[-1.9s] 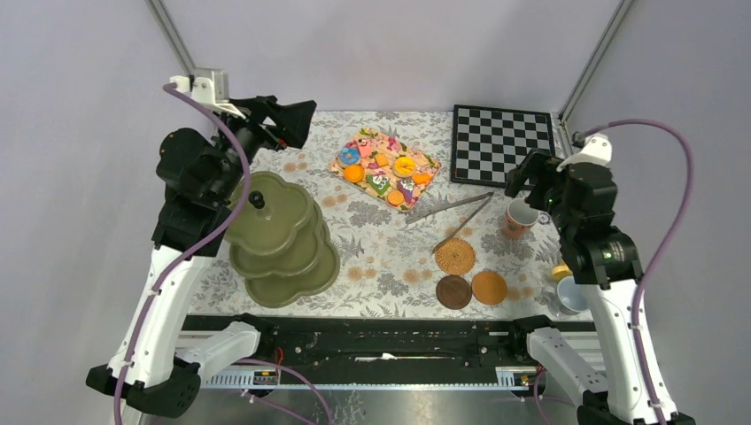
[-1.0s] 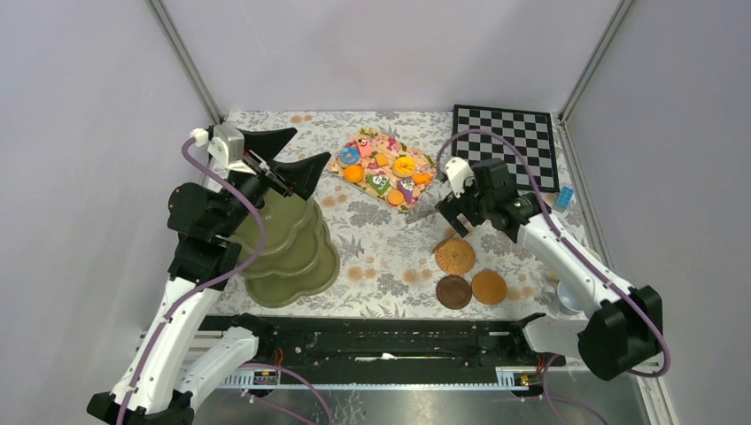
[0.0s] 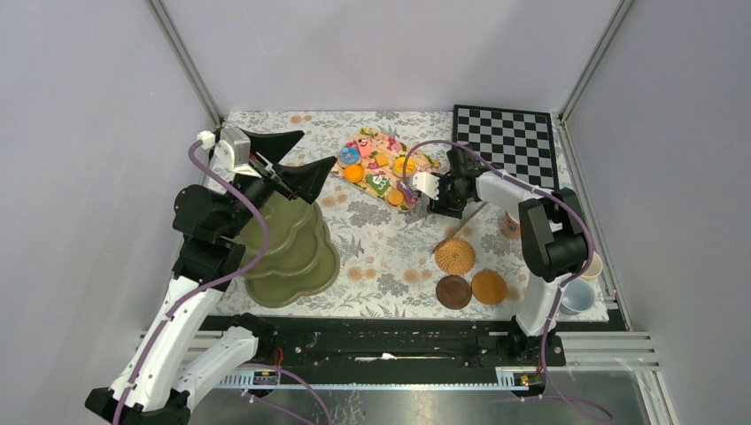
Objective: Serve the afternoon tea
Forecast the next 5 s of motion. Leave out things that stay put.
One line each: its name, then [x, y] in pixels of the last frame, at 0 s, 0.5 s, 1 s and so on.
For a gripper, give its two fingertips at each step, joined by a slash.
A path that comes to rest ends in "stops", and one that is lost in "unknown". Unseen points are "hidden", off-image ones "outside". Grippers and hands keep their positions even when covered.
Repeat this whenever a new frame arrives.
metal tongs: [452, 217] [443, 223] [435, 229] [422, 233] [414, 235] [414, 235] [414, 235] [414, 235] [412, 234] [407, 234] [402, 235]
robot's right gripper: [445, 214]/[446, 195] [438, 212]/[438, 202] [423, 217]/[423, 215] [398, 227]/[397, 224] [391, 229]/[394, 198] [434, 232]/[438, 200] [436, 243]/[437, 213] [432, 243]/[431, 214] [426, 244]/[426, 217] [423, 243]/[422, 219] [421, 243]/[422, 222]

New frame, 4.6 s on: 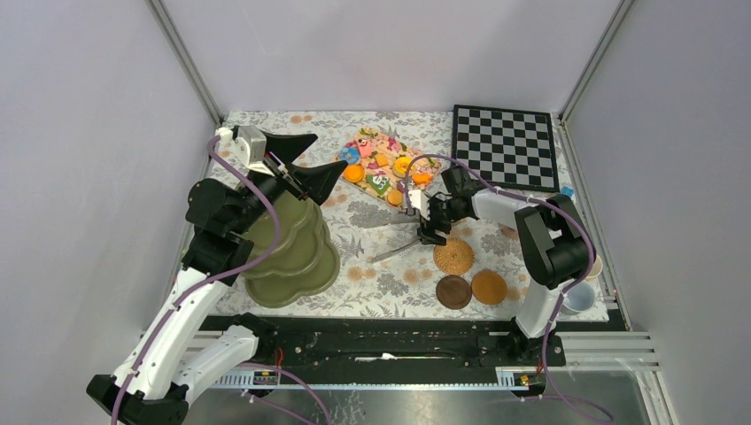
metal tongs: [405, 234] [401, 236] [398, 238] [399, 235] [409, 222] [417, 211] [423, 209] [428, 208] [427, 206] stops
robot's right gripper: [422, 243]/[422, 220] [420, 240]/[422, 221] [408, 249]/[417, 235] [404, 242]/[413, 237] [410, 231]/[418, 228] [439, 214]/[449, 213] [433, 216]/[449, 213] [429, 214]/[444, 211] [424, 211]/[437, 208] [424, 211]/[434, 208] [432, 208]/[441, 206]

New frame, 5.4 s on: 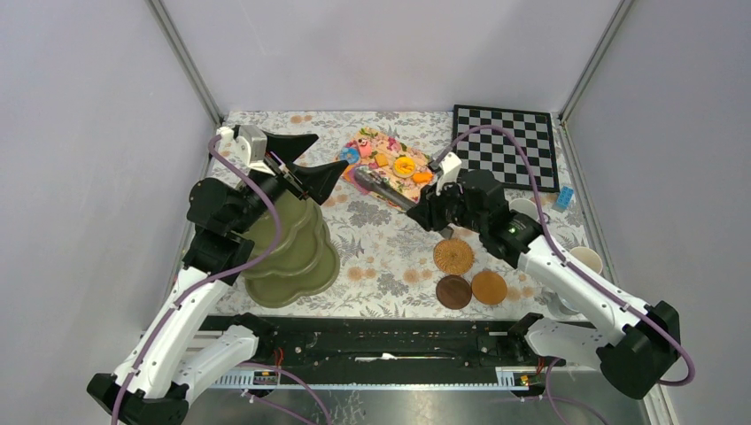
metal tongs: [402, 203] [373, 222] [358, 228] [353, 224] [355, 221] [378, 211] [393, 204] hidden hidden hidden hidden
purple cake slice: [361, 181] [327, 211] [313, 223] [310, 218] hidden hidden hidden hidden hidden hidden hidden
robot's right gripper: [407, 212]/[415, 207] [375, 229]/[380, 223] [358, 236]/[363, 229] [350, 231]/[358, 221] [351, 229]/[360, 217] [376, 221]/[385, 212] [403, 202]/[414, 197] [383, 172]/[395, 167] [377, 169]/[389, 163] [375, 166]/[384, 161] [386, 172]/[394, 168]

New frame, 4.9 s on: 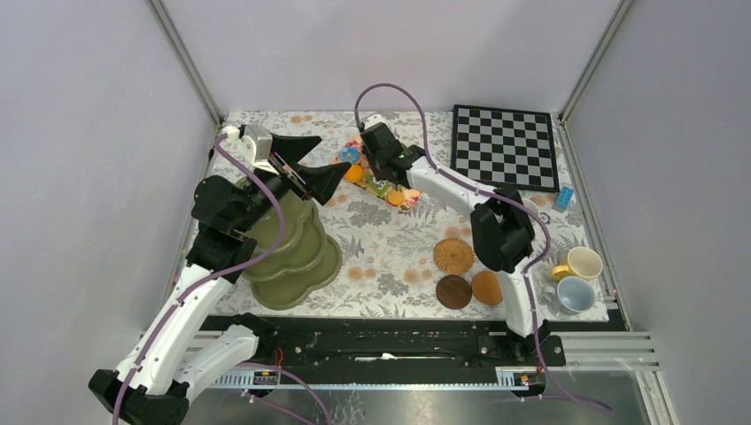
metal tongs: hidden [413, 183] [391, 234] [373, 265] [357, 265] [340, 262] [319, 260] [305, 261] stops
purple cake slice: hidden hidden hidden hidden hidden hidden [312, 223] [310, 232] [308, 237] stops
pink cake slice: hidden [387, 162] [342, 223] [309, 261] [295, 261] [280, 259] hidden hidden hidden hidden hidden
robot's right gripper: [382, 169]/[390, 166] [415, 190]/[424, 187] [407, 241]/[412, 235] [381, 274]/[385, 268] [364, 270]/[368, 265] [346, 270]/[351, 265] [322, 264]/[327, 257] [309, 267]/[315, 259] stops

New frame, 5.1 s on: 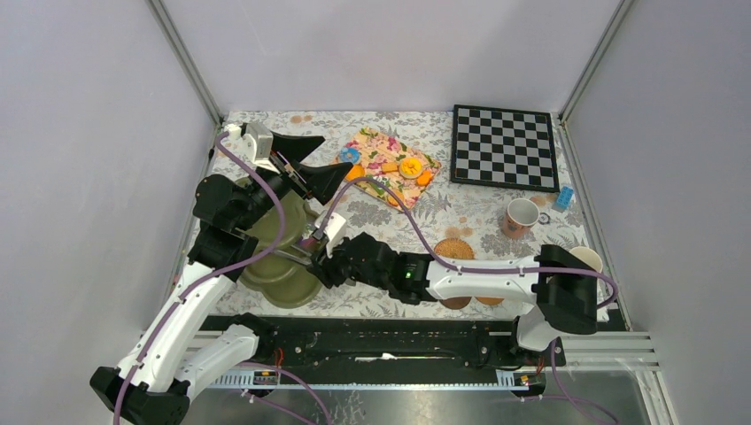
metal tongs: [304, 259] [324, 266] [372, 262] [433, 221] [415, 207] [398, 200] [398, 198] [398, 192] [372, 190] [351, 206] [341, 215]
green cake slice: [378, 183] [378, 183] [378, 183] [378, 183] [378, 183] [378, 183] [380, 182] [369, 166] hidden [304, 204] [302, 205]
robot's right gripper: [307, 267]/[316, 255] [324, 275]/[332, 262] [382, 276]/[390, 265] [435, 231]/[448, 227] [413, 215]/[426, 209] [401, 207]/[416, 200] [401, 208]/[412, 202] [405, 199]/[414, 194] [372, 196]/[379, 191] [347, 213]/[353, 207] [338, 222]/[345, 214]

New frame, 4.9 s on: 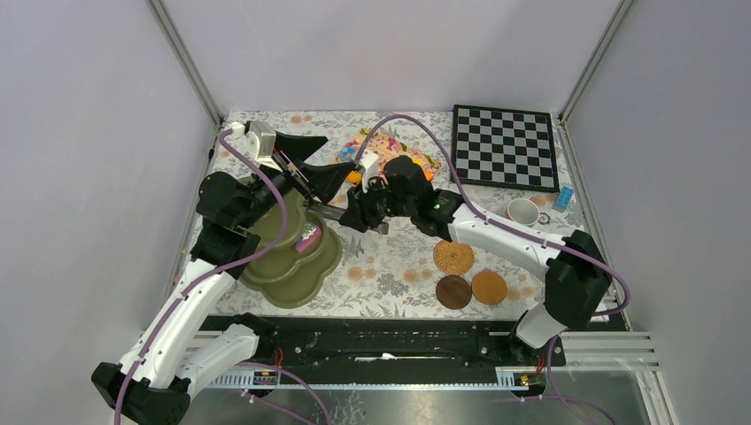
metal tongs: [341, 215] [337, 215] [338, 213] [353, 211] [356, 213] [351, 217] [354, 212] [348, 219] [349, 217] [383, 197] [389, 191]
robot's right gripper: [340, 221]/[347, 213] [337, 222]/[347, 211] [338, 218]/[349, 206] [357, 214]/[368, 204] [354, 224]/[361, 217] [350, 223]/[358, 215] [351, 218]/[360, 210] [344, 225]/[352, 218] [343, 224]/[351, 216] [391, 196]/[405, 192] [389, 199]/[402, 199]

